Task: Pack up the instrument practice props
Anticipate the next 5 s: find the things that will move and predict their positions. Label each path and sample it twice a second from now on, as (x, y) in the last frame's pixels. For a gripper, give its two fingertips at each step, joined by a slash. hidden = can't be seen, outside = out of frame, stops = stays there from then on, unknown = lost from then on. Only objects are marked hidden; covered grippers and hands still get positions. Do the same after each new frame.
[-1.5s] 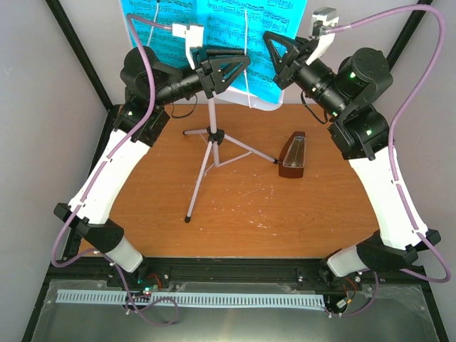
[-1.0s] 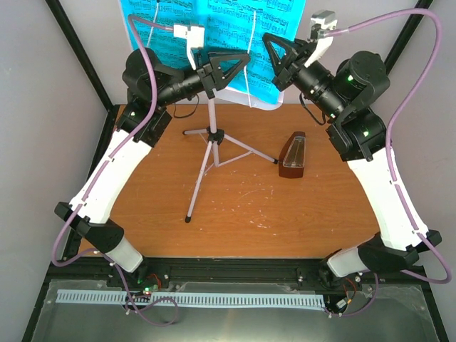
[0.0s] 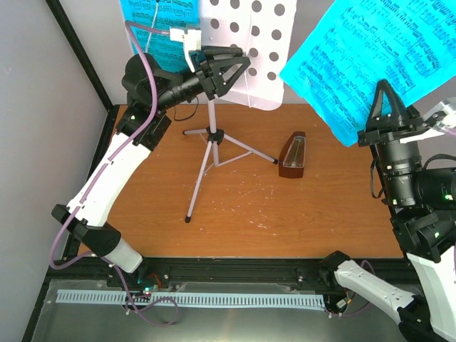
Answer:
blue sheet music page: (374, 63) (341, 124) (308, 186) (308, 208) (304, 203) stops
blue sheet music page: (163, 39) (163, 39) (163, 39) (163, 39) (163, 39) (162, 40) (159, 41) (145, 41) (176, 44) (190, 46) (190, 46)
pale pink tripod music stand: (212, 80) (212, 80) (212, 80) (212, 80) (212, 80) (210, 80) (205, 79) (189, 76) (209, 75) (218, 75) (218, 75)
robot's left gripper: (241, 52)/(248, 61) (219, 121)/(220, 151) (217, 172)/(228, 181) (203, 163)/(217, 167) (200, 159)/(212, 160) (205, 157)/(214, 157) (211, 155)/(214, 156) (204, 155)/(207, 155) (229, 149)/(232, 149) (230, 152)/(250, 147) (197, 150)/(212, 154)
robot's right gripper: (381, 80)/(382, 80) (346, 146)/(346, 146) (305, 200)/(306, 201) (313, 211)/(313, 212) (308, 199)/(317, 216) (325, 177)/(343, 198) (323, 172)/(345, 190) (317, 171)/(339, 186) (315, 171)/(338, 186) (307, 169)/(332, 181) (263, 115)/(284, 112)

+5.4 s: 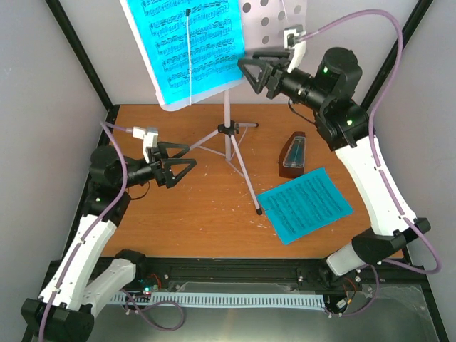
blue sheet music page: (190, 46) (190, 46) (190, 46) (190, 46) (190, 46) (190, 46) (190, 46) (190, 46) (190, 46) (195, 45) (230, 41)
robot's left gripper: (188, 147)/(195, 161) (179, 142)/(187, 159) (178, 141)/(186, 158) (177, 139)/(185, 159) (161, 107)/(171, 132) (172, 69)/(182, 79) (179, 60)/(190, 66) (187, 57)/(196, 60) (193, 56)/(197, 57) stops
robot's right gripper: (239, 63)/(254, 56) (236, 46)/(247, 41) (234, 45)/(243, 42) (233, 44)/(241, 41) (229, 42)/(234, 40) (228, 40)/(232, 37) (228, 38)/(231, 37) (230, 37)/(231, 36) (231, 37)/(231, 36) (231, 37)/(232, 37) (265, 34)/(265, 34)

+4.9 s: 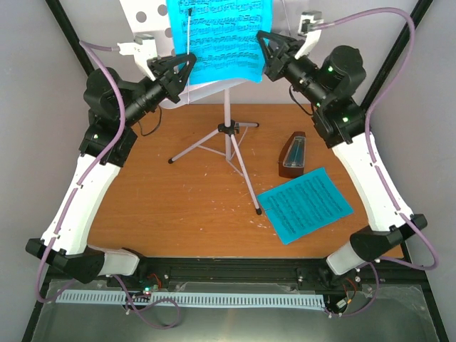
blue sheet music page: (221, 40) (292, 47) (316, 68) (292, 138) (295, 169) (308, 181) (319, 193) (322, 200) (325, 206) stops
robot's left gripper: (193, 57)/(194, 57) (191, 56)/(192, 56) (187, 56)/(198, 59) (175, 72)/(196, 85) (190, 112)/(205, 131) (194, 127)/(208, 146) (195, 141)/(208, 158) (196, 149)/(209, 163) (196, 164)/(210, 167) (196, 169)/(211, 169) (207, 169)/(221, 166)
robot's right gripper: (259, 34)/(260, 34) (323, 59)/(323, 59) (337, 103)/(338, 103) (313, 164)/(314, 164) (307, 194)/(307, 195) (323, 200)/(324, 200) (330, 211)/(330, 211) (330, 218)/(330, 219) (332, 219)/(333, 224) (340, 202)/(349, 224) (312, 175)/(336, 187)

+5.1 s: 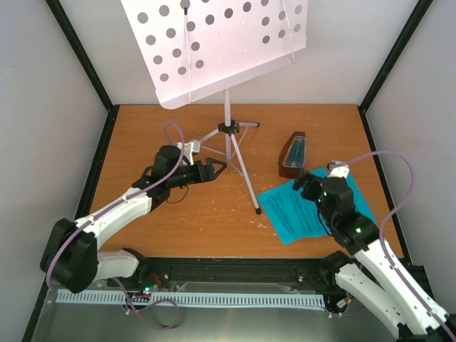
pale pink tripod music stand: (218, 75) (218, 75) (218, 75) (220, 78) (217, 87) (221, 93) (221, 93) (222, 93) (226, 92) (230, 90) (232, 89)
robot's left gripper: (211, 169)/(226, 165) (222, 157)/(238, 152) (241, 152)/(251, 150) (244, 155)/(246, 155) (225, 177)/(226, 178) (224, 179)/(230, 187) (188, 147)/(204, 160) (173, 142)/(194, 153) stops
robot's right gripper: (299, 169)/(324, 178) (286, 160)/(308, 167) (287, 165)/(310, 172) (287, 166)/(310, 173) (285, 167)/(307, 172) (274, 172)/(291, 171) (243, 166)/(253, 161) (230, 165)/(236, 162) (231, 160)/(232, 159) (238, 159)/(239, 156) (240, 159)/(247, 145)

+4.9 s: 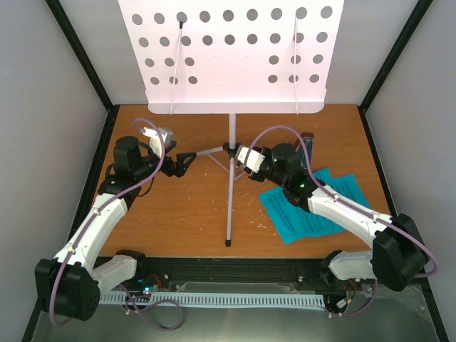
robot's right gripper: (240, 158)/(245, 148) (244, 165)/(264, 152) (244, 148)/(253, 160) (242, 149)/(245, 160) (240, 150)/(241, 156) (239, 150)/(240, 154) (240, 151)/(241, 153) (240, 154)/(242, 153) (238, 154)/(240, 151) (243, 162)/(253, 149) (249, 158)/(265, 156)

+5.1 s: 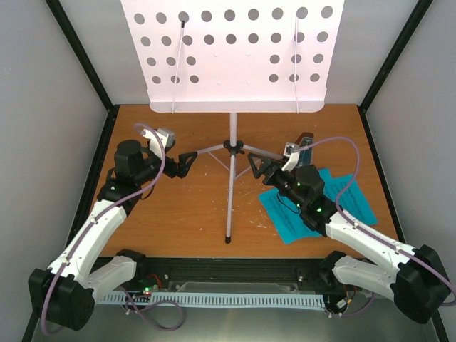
robot's right gripper: (249, 155)/(262, 158) (245, 153)/(249, 164) (242, 146)/(244, 155) (238, 149)/(239, 152) (240, 146)/(242, 153) (240, 149)/(241, 150) (240, 151)/(241, 151) (239, 153)/(241, 150) (243, 162)/(260, 149) (243, 154)/(250, 161) (244, 149)/(246, 162)

